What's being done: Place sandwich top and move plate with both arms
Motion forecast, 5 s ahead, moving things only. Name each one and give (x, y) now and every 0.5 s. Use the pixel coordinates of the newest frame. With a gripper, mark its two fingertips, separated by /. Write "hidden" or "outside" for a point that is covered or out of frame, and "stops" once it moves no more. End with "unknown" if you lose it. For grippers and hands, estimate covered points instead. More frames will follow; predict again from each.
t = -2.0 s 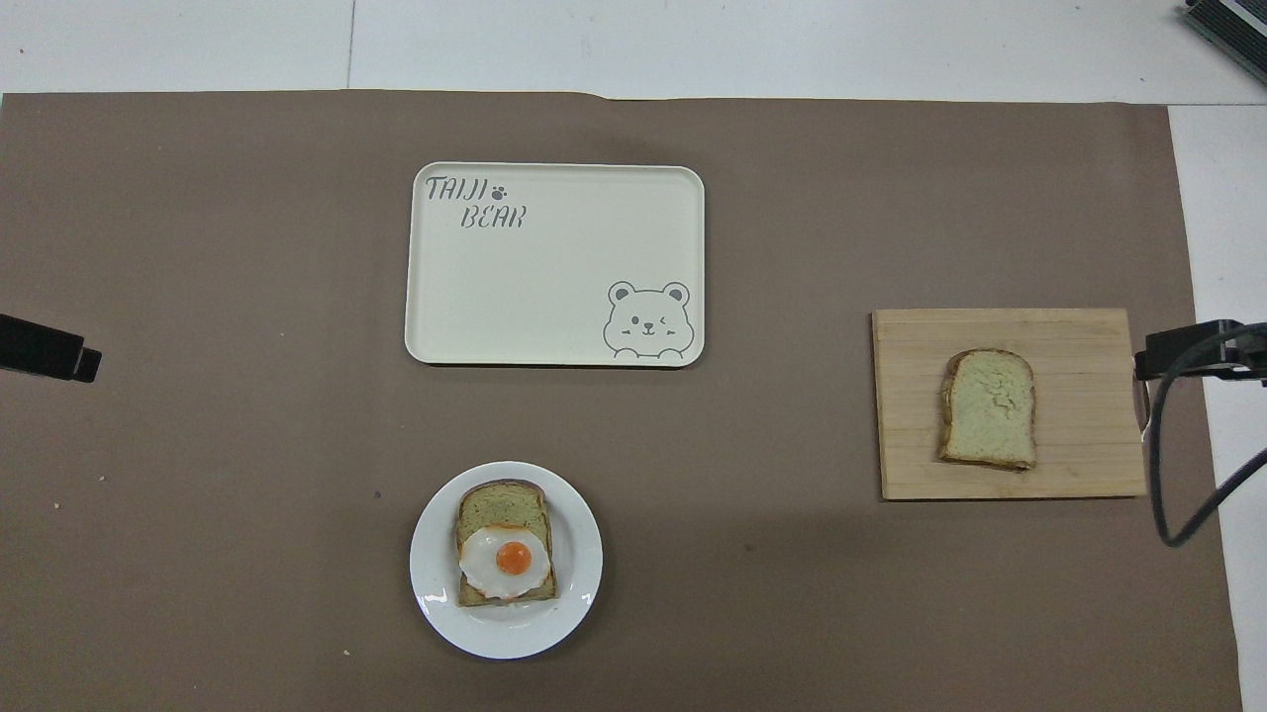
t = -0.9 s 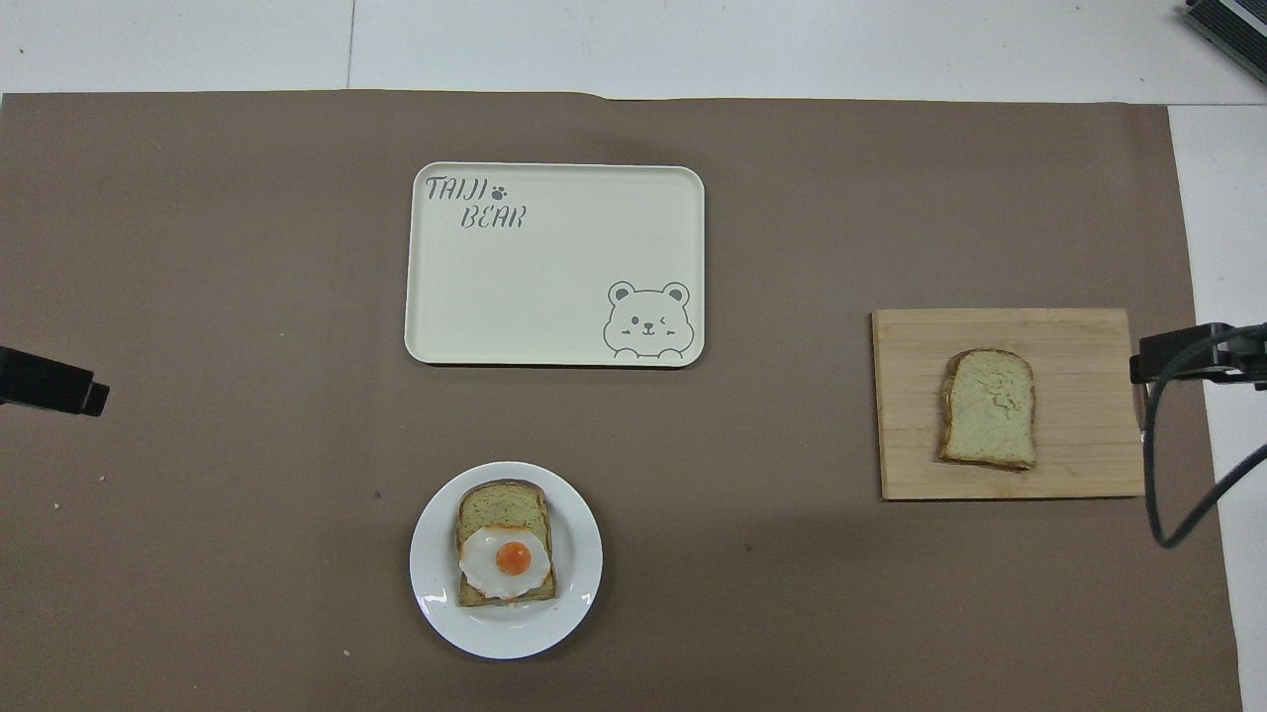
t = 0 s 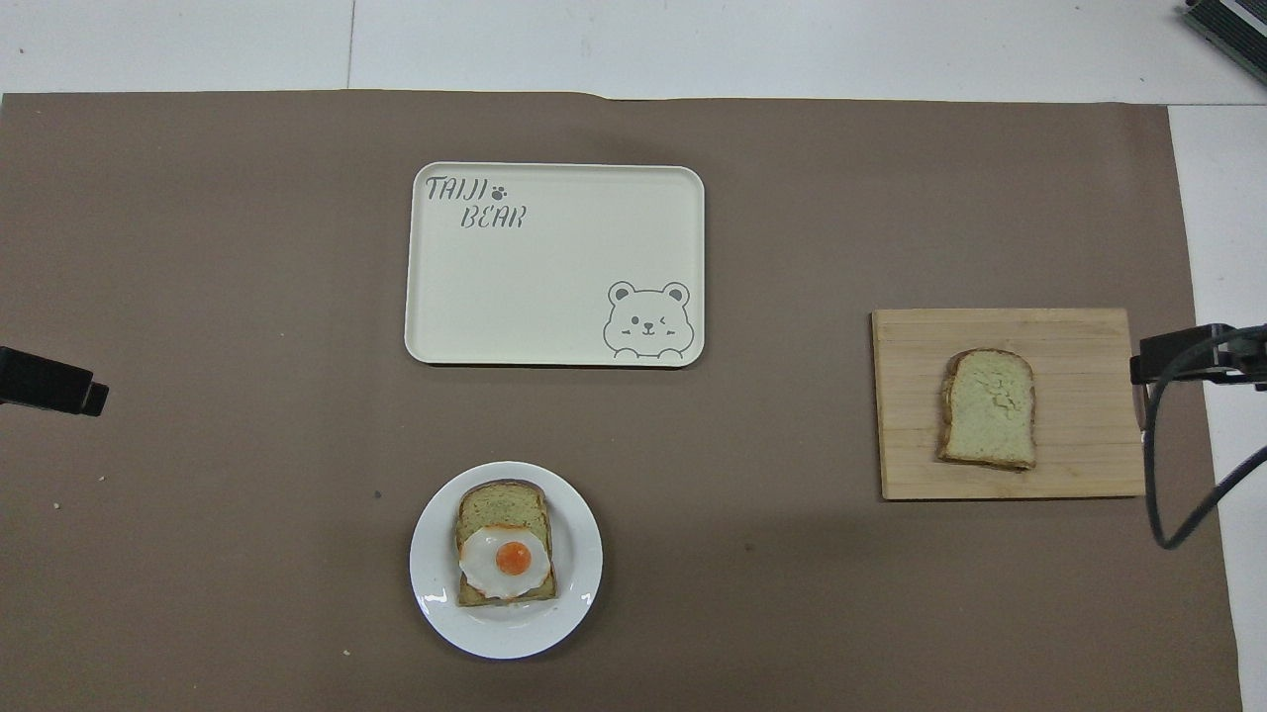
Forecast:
robot's right gripper: (1259, 376)/(1142, 370) (1258, 376)/(1141, 370) (1258, 376)/(1141, 370) (1251, 381)/(1135, 375) (1251, 381)/(1136, 375) (1252, 389)/(1137, 383) (1244, 381)/(1131, 375) (1237, 372)/(1128, 365) (1190, 335)/(1096, 331) (1170, 345)/(1093, 346) (1093, 385)/(1026, 385)

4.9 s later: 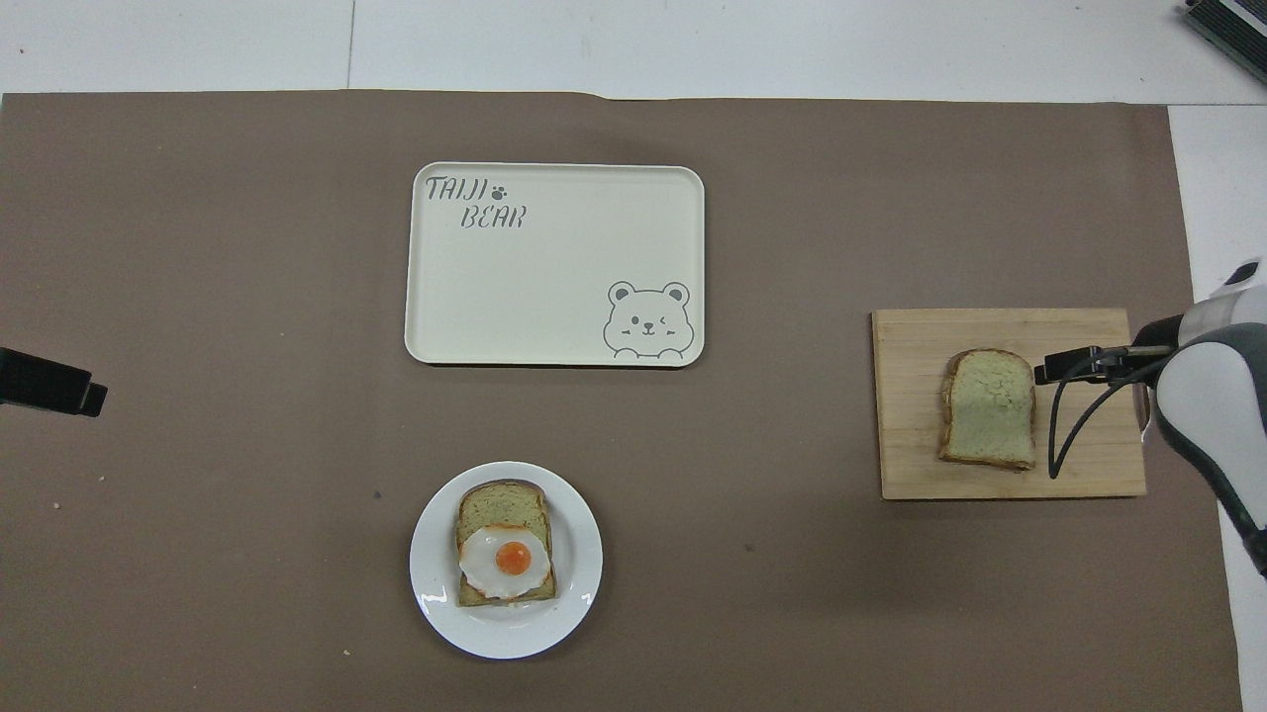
plain bread slice: (988, 409) (988, 409) (988, 409) (989, 408) (995, 399) (1008, 385) (1054, 370) (1061, 393) (948, 385) (848, 384) (765, 409)
robot's right gripper: (1107, 376)/(1039, 375) (1070, 407)/(1007, 406) (1043, 416)/(1004, 415) (1026, 414)/(1013, 413) (1028, 409)/(1023, 408) (1064, 382)/(1058, 382) (1101, 374)/(1094, 374) (1101, 401)/(1095, 401) (999, 393)/(992, 394) (876, 384)/(869, 384) (818, 405)/(811, 406)

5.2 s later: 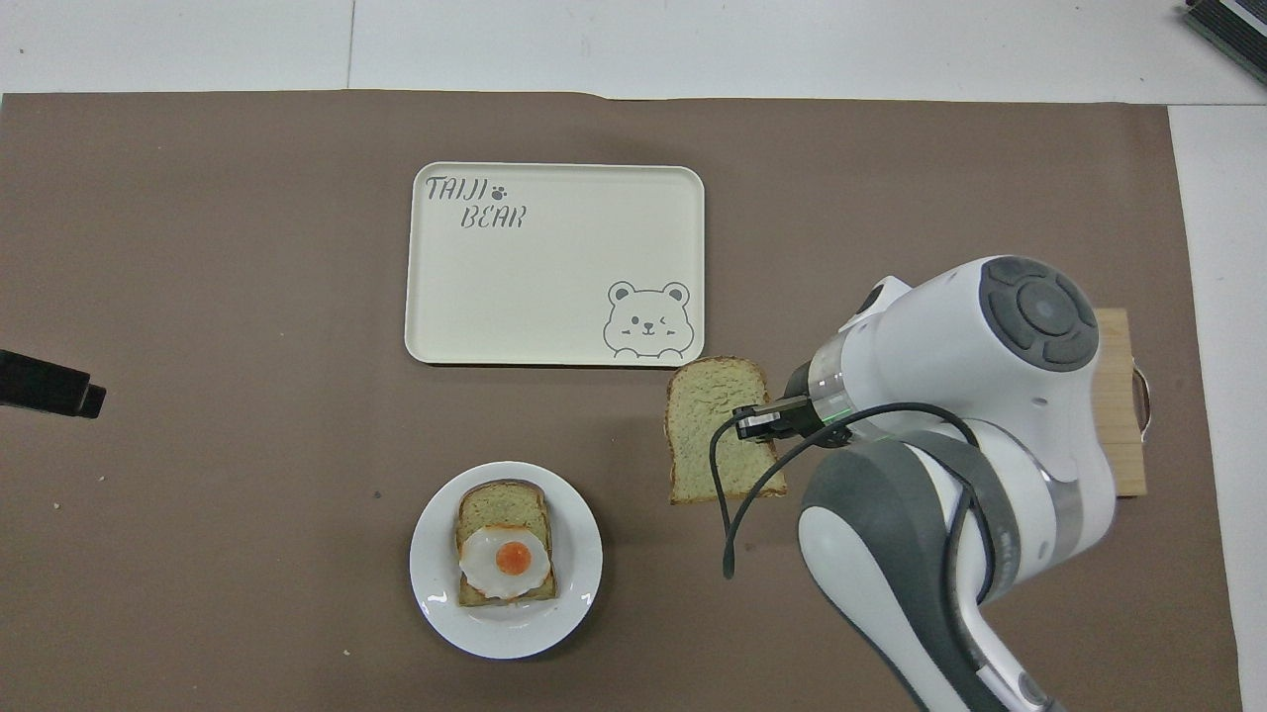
plain bread slice: (721, 431) (627, 459) (540, 484) (498, 515) stops
robot's left gripper: (87, 402)/outside (87, 402)/outside (87, 402)/outside (87, 402)/outside (87, 402)/outside (87, 402)/outside (87, 402)/outside (88, 402)/outside (128, 420)/(18, 401) (291, 450)/(220, 437) (334, 477)/(295, 471)
robot's right gripper: (764, 429)/(757, 430) (650, 459)/(643, 460) (568, 482)/(562, 483) (530, 525)/(523, 526) (534, 524)/(527, 525) (545, 523)/(520, 526) (594, 482)/(519, 490) (692, 436)/(610, 441) (818, 391)/(738, 385) (972, 333)/(882, 322) (1068, 320)/(968, 308)

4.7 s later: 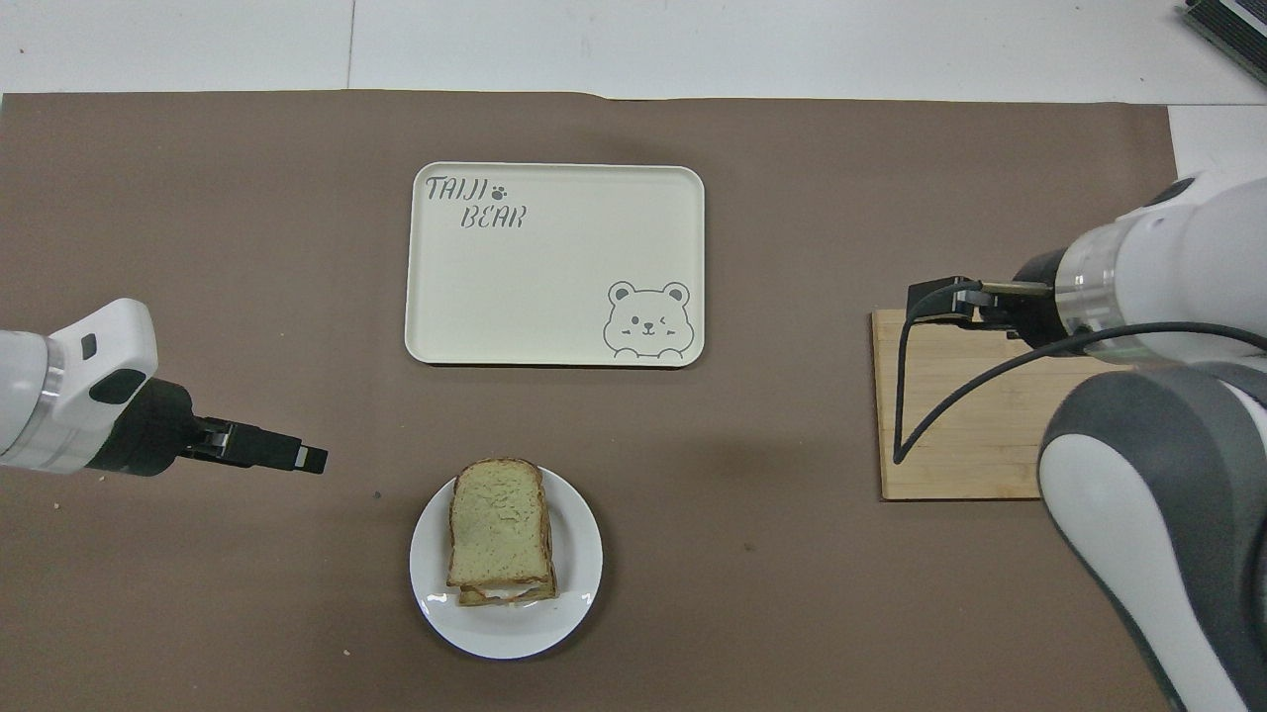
plain bread slice: (497, 524) (497, 524) (497, 524) (497, 524) (497, 524) (500, 518) (494, 478) (498, 354) (510, 225) (533, 209) (552, 232)
round white plate: (505, 560) (505, 560) (505, 560) (505, 560) (505, 560) (508, 556) (502, 518) (507, 394) (518, 266) (538, 251) (557, 273)
bread slice with fried egg: (505, 544) (505, 544) (505, 544) (505, 544) (505, 544) (507, 539) (500, 502) (505, 380) (517, 254) (536, 237) (554, 259)
robot's left gripper: (319, 458)/(262, 450) (359, 496)/(330, 491) (392, 507)/(376, 505) (411, 533)/(397, 531) (429, 539)/(415, 537) (433, 544)/(431, 544) (427, 519)/(425, 519) (414, 415)/(413, 415) (438, 247)/(437, 249) (459, 250)/(457, 251) (489, 274)/(482, 277)
robot's right gripper: (1007, 325)/(915, 312) (1091, 325)/(987, 315) (1194, 330)/(1082, 318) (1249, 354)/(1137, 346) outside/(1192, 360) outside/(1210, 341) outside/(1187, 304) (1260, 306)/(1140, 314) outside/(1155, 336) (1265, 351)/(1150, 350) (1260, 336)/(1145, 336)

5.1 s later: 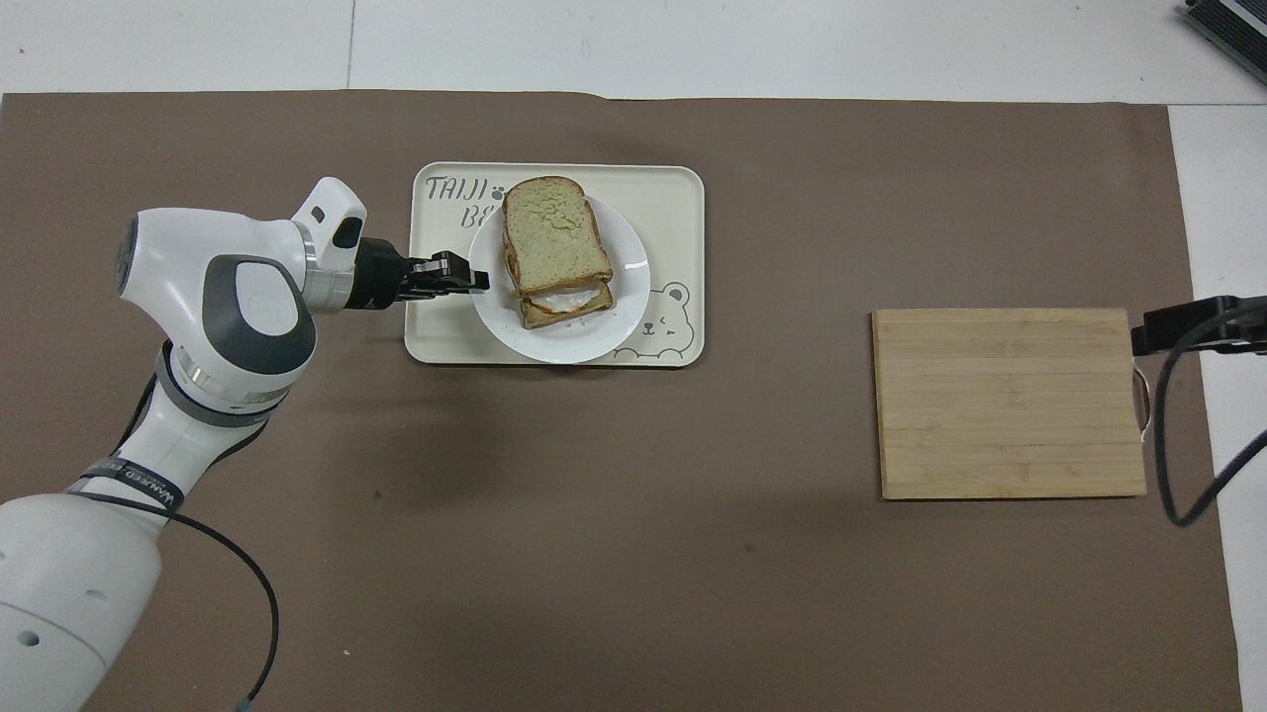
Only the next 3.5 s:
robot's left gripper: (487, 276)/(479, 279) (471, 258)/(427, 270) (400, 211)/(339, 212) (275, 195)/(189, 175) (124, 307)/(14, 275) (59, 354)/outside (50, 379)/outside (38, 379)/outside

